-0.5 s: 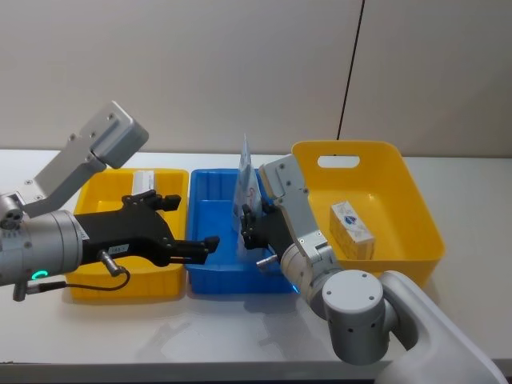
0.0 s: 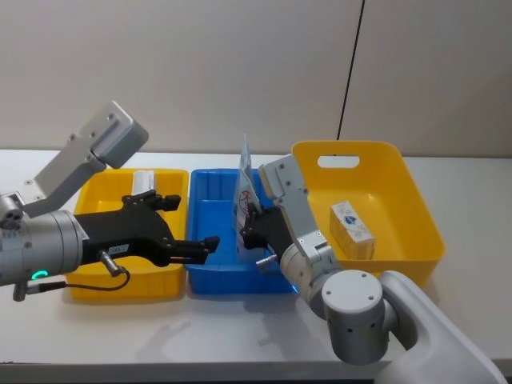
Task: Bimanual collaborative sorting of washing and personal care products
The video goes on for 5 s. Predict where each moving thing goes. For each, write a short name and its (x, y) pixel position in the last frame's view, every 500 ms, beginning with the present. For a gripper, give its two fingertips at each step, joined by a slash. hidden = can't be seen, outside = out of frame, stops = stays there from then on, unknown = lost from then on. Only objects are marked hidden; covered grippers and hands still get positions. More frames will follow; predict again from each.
light blue and white refill pouch: (250, 211) (257, 182) (264, 153) (270, 123) (315, 116) (352, 115) (359, 139) (346, 179) (336, 194) (350, 234) (365, 269)
robot's right gripper: (252, 205)/(255, 204) (254, 194)/(257, 192) (257, 157)/(260, 156) (286, 103)/(289, 102) (339, 88)/(342, 87) (373, 96)/(376, 96) (377, 120)/(379, 120) (363, 163)/(365, 162) (346, 174)/(349, 174) (337, 171)/(348, 169) (324, 173)/(357, 164)

